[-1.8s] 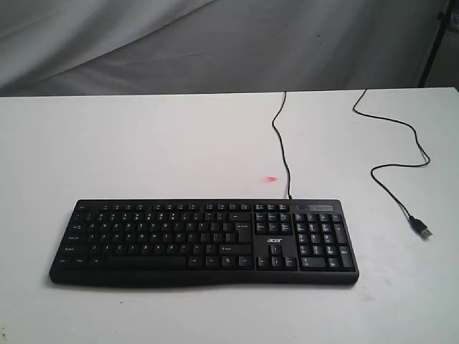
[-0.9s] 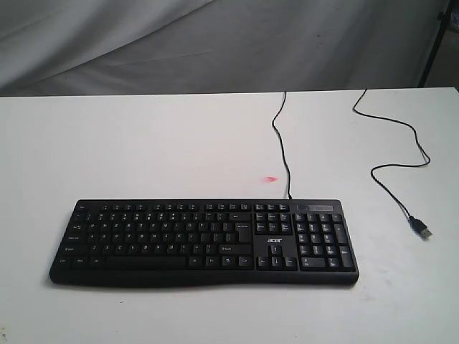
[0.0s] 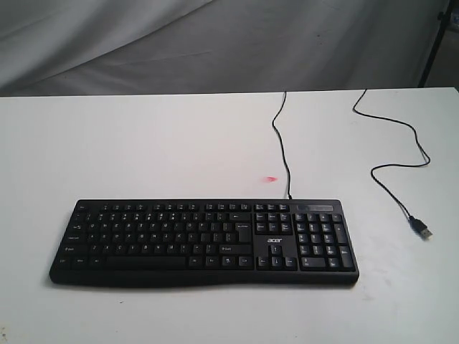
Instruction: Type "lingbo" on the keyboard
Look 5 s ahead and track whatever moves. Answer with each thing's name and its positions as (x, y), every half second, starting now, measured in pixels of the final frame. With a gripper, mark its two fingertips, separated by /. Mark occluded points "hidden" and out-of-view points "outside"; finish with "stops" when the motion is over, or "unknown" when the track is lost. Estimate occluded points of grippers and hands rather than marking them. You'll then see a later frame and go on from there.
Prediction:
robot's right gripper: outside (313, 199)/(313, 199) (215, 202)/(215, 202) (184, 204)/(184, 204) (183, 217)/(183, 217) (185, 229)/(185, 229) (184, 228)/(184, 228) (186, 233)/(186, 233) (184, 227)/(184, 227) (172, 216)/(172, 216) (174, 223)/(174, 223)

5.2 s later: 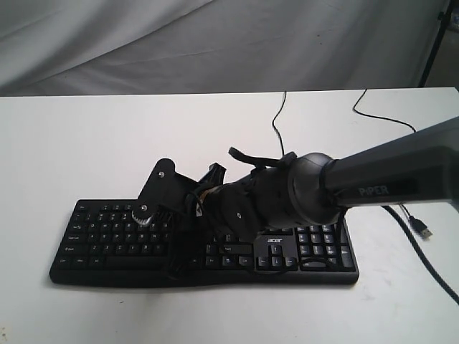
robot's right gripper: (174, 224)/(174, 224) (168, 216)/(168, 216) (151, 232)/(151, 232) (153, 247)/(153, 247) (152, 244)/(152, 244) (153, 248)/(153, 248) (144, 233)/(144, 233) (136, 233)/(136, 233) (134, 231)/(134, 231) (136, 235)/(136, 235) (136, 235)/(136, 235)

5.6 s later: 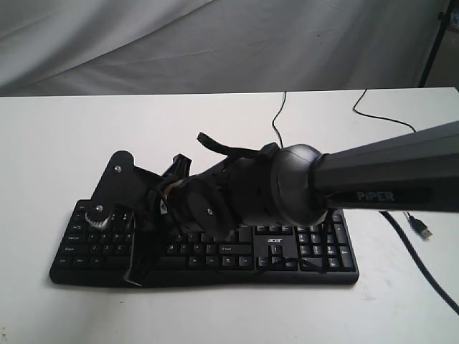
robot's right gripper: (136, 224)/(136, 224) (142, 239)/(142, 239) (141, 238)/(141, 238) (143, 247)/(143, 247) (138, 233)/(138, 233) (173, 221)/(173, 221) (183, 214)/(183, 214) (185, 222)/(185, 222) (185, 223)/(185, 223) (181, 211)/(181, 211) (193, 200)/(193, 200)

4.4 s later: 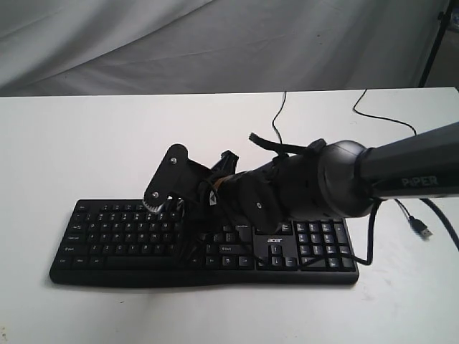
robot's right gripper: (181, 211)/(181, 211) (187, 202)/(187, 202) (263, 217)/(263, 217) (314, 207)/(314, 207) (385, 158)/(385, 158) outside outside outside outside stops

